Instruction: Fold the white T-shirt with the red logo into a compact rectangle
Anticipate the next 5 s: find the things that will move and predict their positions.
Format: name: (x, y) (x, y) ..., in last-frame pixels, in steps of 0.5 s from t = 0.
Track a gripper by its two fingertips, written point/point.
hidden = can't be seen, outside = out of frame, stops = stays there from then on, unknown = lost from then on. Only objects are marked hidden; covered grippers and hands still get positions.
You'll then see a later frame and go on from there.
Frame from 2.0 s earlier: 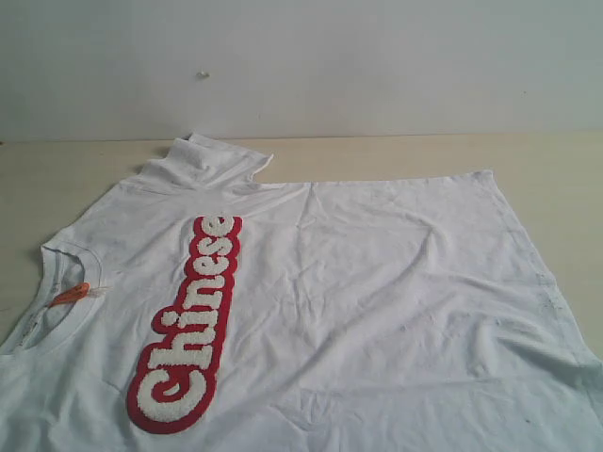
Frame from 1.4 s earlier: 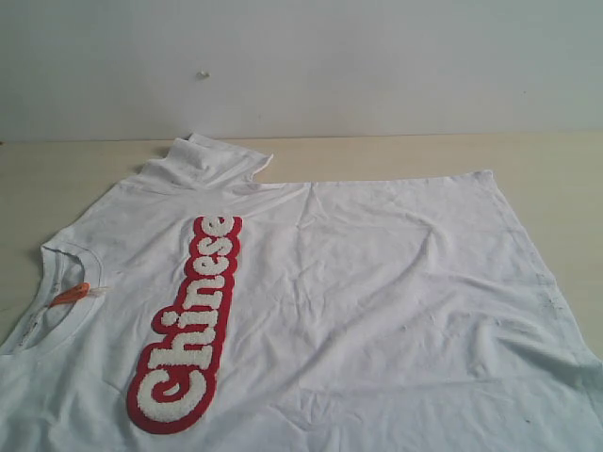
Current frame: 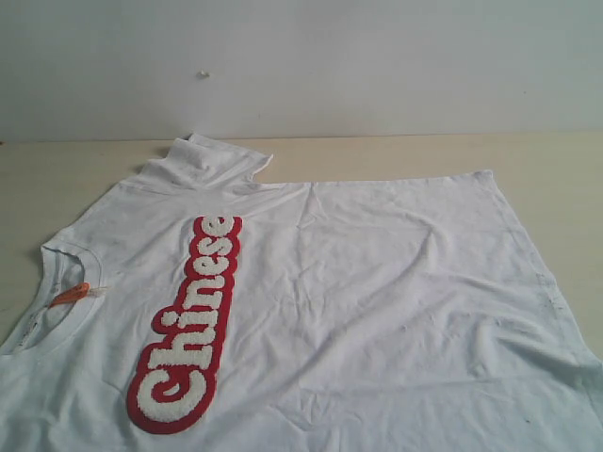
robot's left gripper: outside outside (32, 220)/(33, 221) (54, 302)/(54, 303) (66, 237)/(66, 312) (38, 278)/(25, 310) (32, 288)/(17, 317) (45, 271)/(33, 303) (53, 254)/(27, 325) (42, 285)/(25, 321) (44, 307)/(23, 343)
robot's right gripper: outside outside outside (505, 197)/(505, 196) (484, 218)/(484, 217) (484, 217)/(484, 217) (484, 214)/(484, 214) stops

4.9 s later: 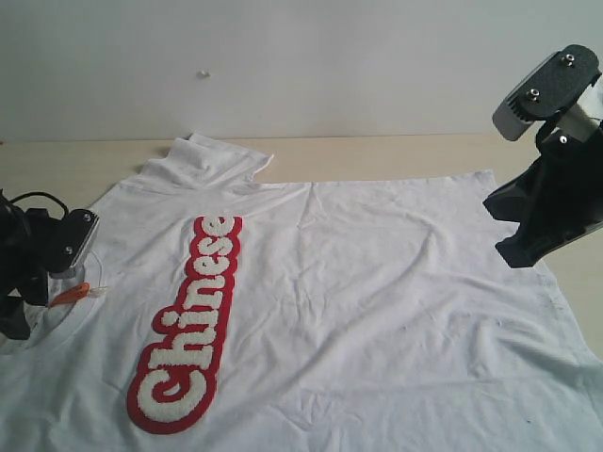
white T-shirt with red logo: (301, 318) (301, 318) (301, 318) (300, 318) (295, 318) (287, 318) (287, 318) (284, 318) stops
robot's left gripper: (44, 303)/(23, 339) (49, 303)/(26, 344) (54, 284)/(31, 345) (53, 282)/(22, 358) (48, 279)/(10, 354) (41, 279)/outside (52, 280)/(10, 350) (40, 282)/outside stops
robot's right gripper: (485, 210)/(486, 209) (485, 210)/(486, 209) (485, 210)/(486, 209) (485, 210)/(486, 209) (485, 210)/(486, 209) (485, 211)/(485, 210) (485, 211)/(485, 210) (486, 211)/(487, 210) (452, 236)/(515, 177) (491, 277)/(534, 203) (519, 274)/(527, 203)

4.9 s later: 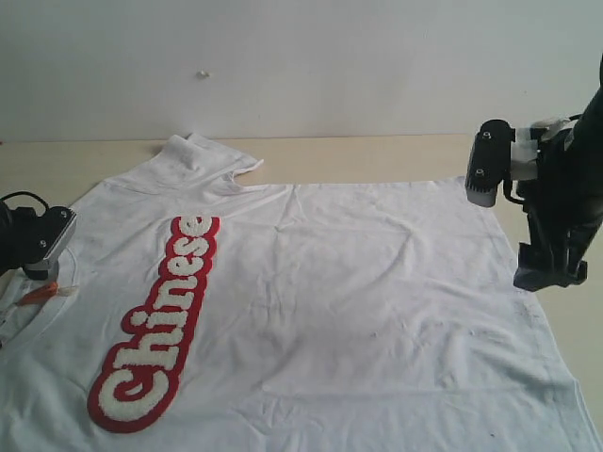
robot's right gripper: (514, 286)/(526, 213) (543, 290)/(540, 225) (529, 306)/(519, 242) (522, 314)/(513, 252) (527, 325)/(510, 262) (529, 328)/(511, 265) (529, 329)/(511, 266) (529, 329)/(511, 267) (520, 301)/(519, 296) stops

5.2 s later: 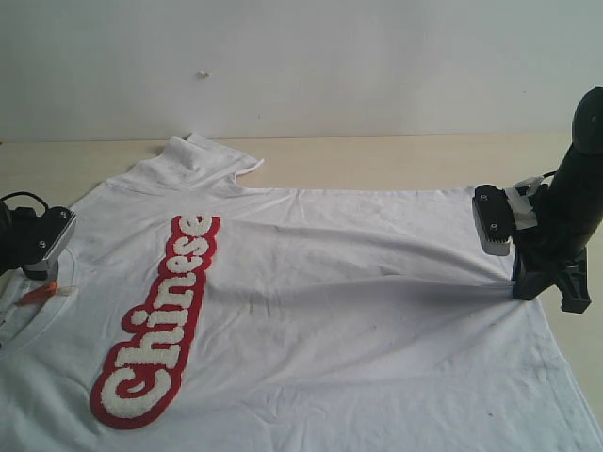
white T-shirt with red logo: (283, 318) (283, 318) (283, 318) (280, 320) (280, 320) (280, 320) (266, 300) (260, 261) (258, 210) (256, 158) (250, 132)
robot's left gripper: (39, 282)/outside (39, 282)/outside (38, 283)/outside (16, 318)/(13, 322) (16, 318)/(13, 322) (16, 318)/(13, 322) (10, 266)/(7, 271) outside outside outside outside
robot's right gripper: (520, 300)/(519, 295) (520, 300)/(519, 295) (520, 300)/(519, 295) (520, 300)/(519, 295) (520, 300)/(519, 295) (519, 299)/(518, 294) (517, 238)/(517, 233) (527, 134)/(529, 128) (572, 34)/(576, 26) outside outside

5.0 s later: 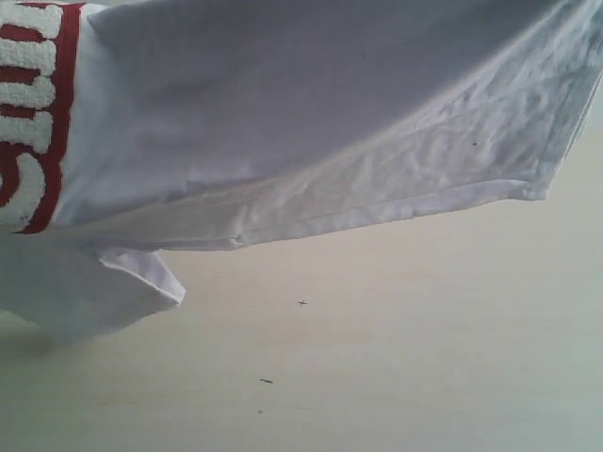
white T-shirt with red logo: (250, 132) (287, 235) (253, 278) (237, 253) (237, 249) (232, 259) (218, 284) (213, 294) (214, 290) (218, 275) (225, 274)
robot's left gripper: outside outside outside (0, 147)/(7, 159) (54, 157)/(55, 158) (94, 312)/(94, 313) (53, 408)/(54, 409) (121, 236)/(121, 236) (154, 245)/(154, 246) (152, 221)/(153, 221) (154, 192)/(155, 192)
robot's right gripper: outside outside (518, 189)/(524, 187) (470, 120)/(484, 113) (460, 121)/(460, 120) (445, 233)/(446, 233) (446, 238)/(446, 238) (367, 242)/(367, 242) (293, 292)/(293, 291) (300, 290)/(300, 290) (321, 217)/(321, 216)

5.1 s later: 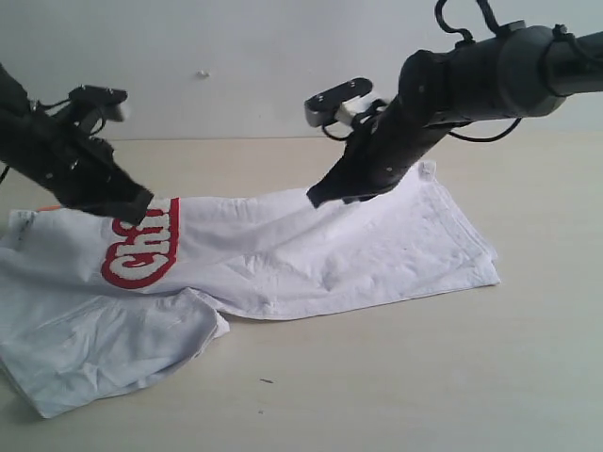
white T-shirt with red logo: (226, 273) (226, 273) (217, 268) (223, 269) (227, 273) (231, 276) (231, 276) (234, 274) (248, 266) (253, 262) (258, 258)
robot's left gripper: (141, 216)/(142, 216) (80, 218)/(80, 218) (42, 235)/(43, 235) (43, 234)/(44, 234) (30, 181)/(31, 181) (133, 328)/(146, 339) (171, 330)/(201, 366) (179, 363)/(181, 365) (144, 253)/(144, 255) (178, 223)/(176, 244) (126, 153)/(146, 185)
robot's right gripper: (341, 195)/(341, 195) (422, 205)/(422, 205) (418, 211)/(418, 211) (448, 212)/(449, 212) (457, 223)/(458, 223) (461, 227)/(461, 227) stops

